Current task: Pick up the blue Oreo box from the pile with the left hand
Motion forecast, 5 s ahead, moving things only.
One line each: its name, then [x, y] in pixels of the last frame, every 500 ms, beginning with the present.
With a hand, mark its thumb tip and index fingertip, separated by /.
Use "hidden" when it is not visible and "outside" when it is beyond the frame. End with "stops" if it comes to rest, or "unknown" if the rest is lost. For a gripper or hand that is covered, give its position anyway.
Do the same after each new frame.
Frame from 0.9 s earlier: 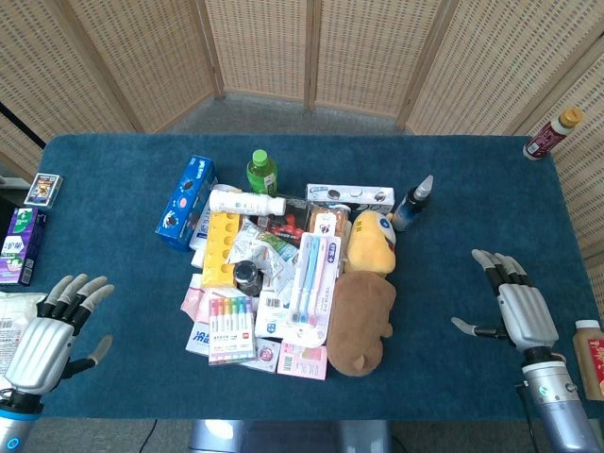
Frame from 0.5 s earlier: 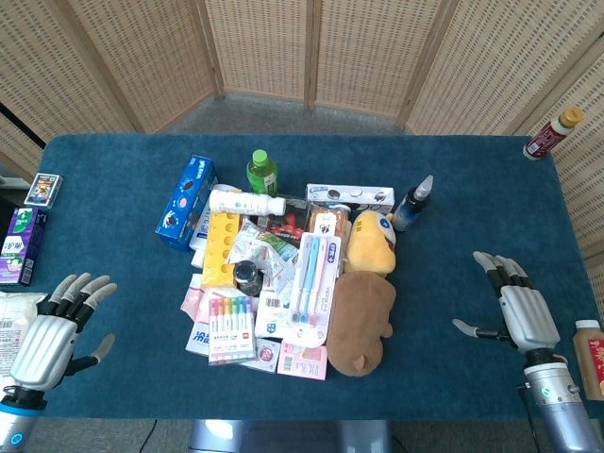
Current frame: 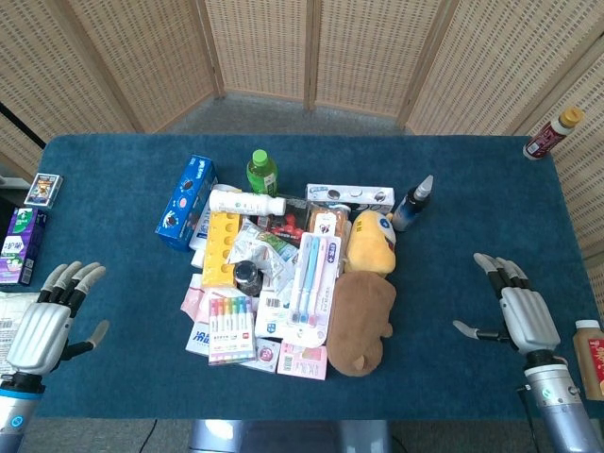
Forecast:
blue Oreo box: [187, 203] [187, 203] [187, 203] [187, 203] [186, 202] [180, 202] [175, 202] [174, 202] [179, 194] [174, 191] [108, 210]
left hand: [106, 323]/[105, 269] [106, 285]/[92, 227] [142, 256]/[126, 201] [179, 244]/[164, 193] [181, 239]/[162, 190] [166, 236]/[144, 189] [135, 239]/[111, 190] [145, 239]/[123, 191] [158, 224]/[146, 190] [151, 222]/[142, 188] [81, 256]/[64, 214]
right hand: [454, 323]/[475, 255] [458, 324]/[479, 256] [466, 327]/[490, 260] [477, 332]/[503, 264] [482, 332]/[510, 265] [478, 333]/[505, 265] [471, 331]/[497, 263] [478, 336]/[506, 268] [486, 338]/[516, 270] [477, 337]/[505, 270] [461, 335]/[486, 269]

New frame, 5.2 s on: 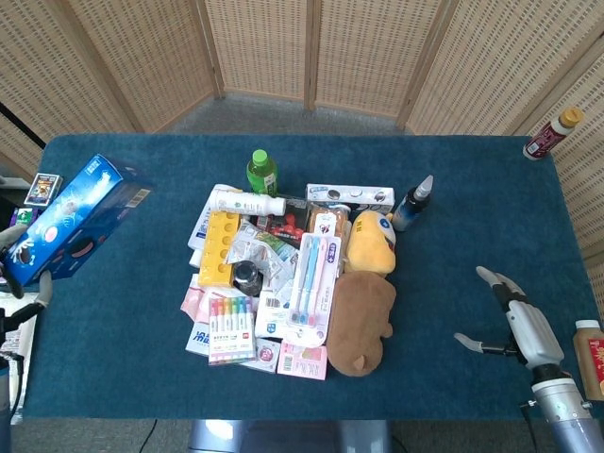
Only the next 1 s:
blue Oreo box: [75, 220] [70, 224] [76, 234]
left hand: [47, 273]/[25, 226] [37, 280]/[13, 232] [44, 290]/[21, 240]

